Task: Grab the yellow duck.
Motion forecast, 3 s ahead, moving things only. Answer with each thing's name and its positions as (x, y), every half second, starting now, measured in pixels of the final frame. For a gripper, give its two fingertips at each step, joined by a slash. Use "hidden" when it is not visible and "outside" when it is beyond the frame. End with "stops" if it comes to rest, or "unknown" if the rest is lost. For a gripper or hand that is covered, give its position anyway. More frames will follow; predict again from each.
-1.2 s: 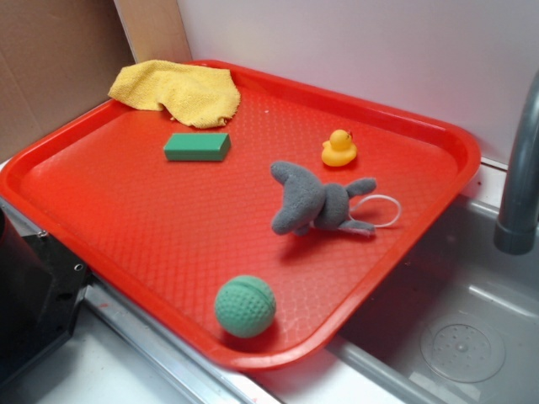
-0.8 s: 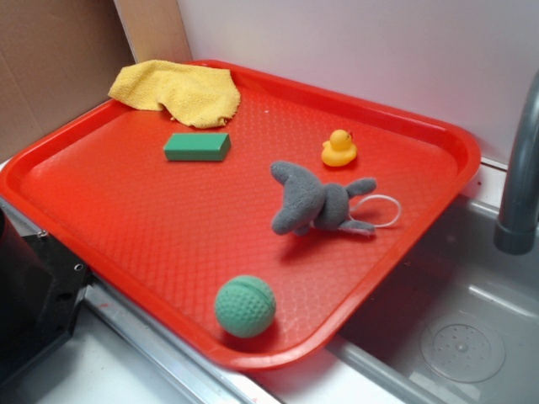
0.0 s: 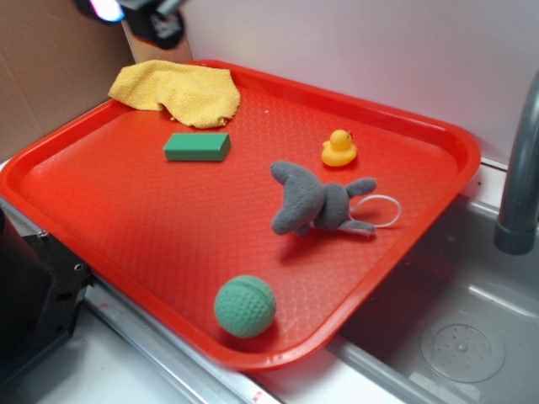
yellow rubber duck: (339, 149) (339, 149) (339, 149) (343, 148) (313, 114) (223, 39) (155, 9)
robot's right gripper: (125, 22)/(170, 40) (234, 79)/(282, 99) (303, 124)/(351, 146) (340, 155)/(379, 177) (327, 149)/(360, 167) (230, 53)/(265, 61) (111, 12)/(143, 20)

